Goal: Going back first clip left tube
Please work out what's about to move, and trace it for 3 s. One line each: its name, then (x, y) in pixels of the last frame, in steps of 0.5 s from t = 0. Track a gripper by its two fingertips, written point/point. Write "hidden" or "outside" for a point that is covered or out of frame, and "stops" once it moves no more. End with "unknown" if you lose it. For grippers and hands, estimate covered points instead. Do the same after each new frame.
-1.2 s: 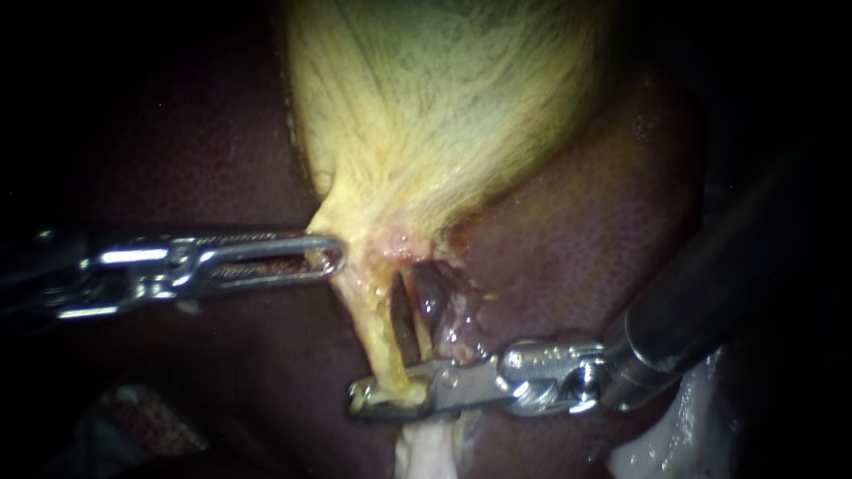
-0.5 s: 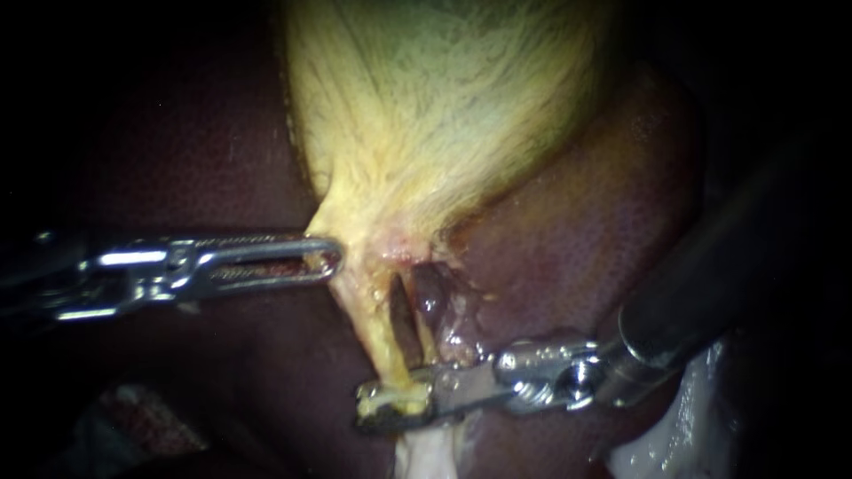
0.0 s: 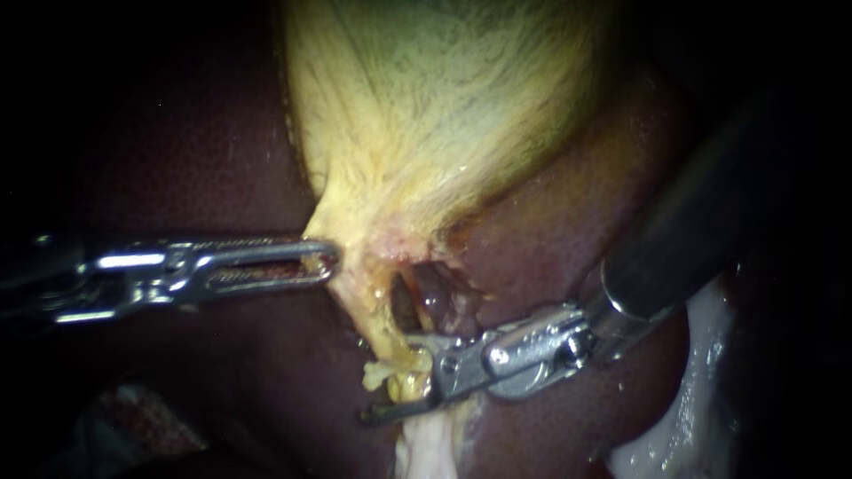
left gripper: (338, 251)/(335, 270) (338, 254)/(335, 273) (341, 251)/(338, 270) (344, 249)/(341, 267) (352, 248)/(349, 267) (380, 241)/(376, 263) (401, 246)/(397, 267)
right gripper: (366, 346)/(361, 419) (389, 333)/(385, 412) (430, 312)/(428, 394) (471, 292)/(471, 375) (497, 278)/(500, 364) (504, 277)/(506, 363) (506, 277)/(508, 364)

